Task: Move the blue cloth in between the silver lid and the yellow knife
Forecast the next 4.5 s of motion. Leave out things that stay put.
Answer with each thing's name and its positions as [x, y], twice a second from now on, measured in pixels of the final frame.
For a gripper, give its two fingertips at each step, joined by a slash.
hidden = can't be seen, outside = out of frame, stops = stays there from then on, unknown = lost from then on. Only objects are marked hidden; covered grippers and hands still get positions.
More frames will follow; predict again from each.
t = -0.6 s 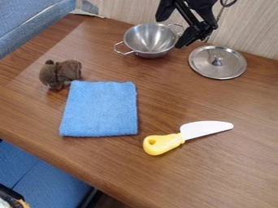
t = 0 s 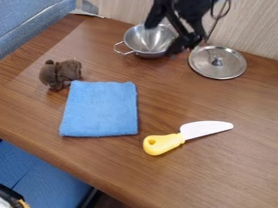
blue cloth: [101, 109] [101, 109] [101, 109] [101, 109] [101, 109] [105, 107] [129, 100] [180, 94] [205, 92] [214, 93]
silver lid: [218, 62] [218, 62] [218, 62] [218, 62] [218, 62] [218, 62] [218, 62] [219, 62] [224, 61] [224, 61]
black robot gripper: [149, 27]/[169, 53] [128, 49]/[147, 77] [107, 71]/[124, 100] [91, 91]/[107, 119] [92, 103]/[110, 125] [94, 104]/[112, 126] [117, 96]/[136, 117] [169, 90]/[188, 112] [195, 88]/[213, 111] [204, 89]/[221, 112]

